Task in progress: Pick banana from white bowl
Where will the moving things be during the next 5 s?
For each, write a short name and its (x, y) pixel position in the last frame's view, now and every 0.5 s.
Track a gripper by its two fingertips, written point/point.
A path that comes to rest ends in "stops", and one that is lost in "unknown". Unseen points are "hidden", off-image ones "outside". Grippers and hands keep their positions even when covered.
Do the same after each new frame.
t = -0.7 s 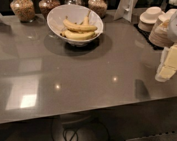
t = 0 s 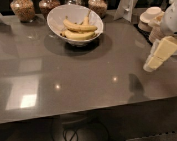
robot gripper: (147, 69)/(149, 24) (122, 47)/(129, 11) (111, 36)/(120, 5) (106, 30)/(115, 2) (101, 29)/(109, 0) (93, 23)/(100, 0) (86, 14)/(90, 0) (83, 18)/(85, 5) (79, 21)/(80, 10) (76, 24)/(76, 14) (76, 26)/(77, 17)

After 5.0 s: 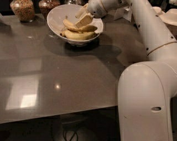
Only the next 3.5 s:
yellow banana: (79, 26) (79, 26) (79, 26) (79, 26) (80, 26) (81, 24) (83, 18) (84, 15)
robot gripper: (76, 26)/(77, 17) (78, 29)/(79, 19) (79, 31)/(80, 21) (80, 32)/(82, 22) (80, 32)/(82, 23) (81, 29)/(83, 21) (85, 24)/(87, 16) (87, 21)/(89, 13)

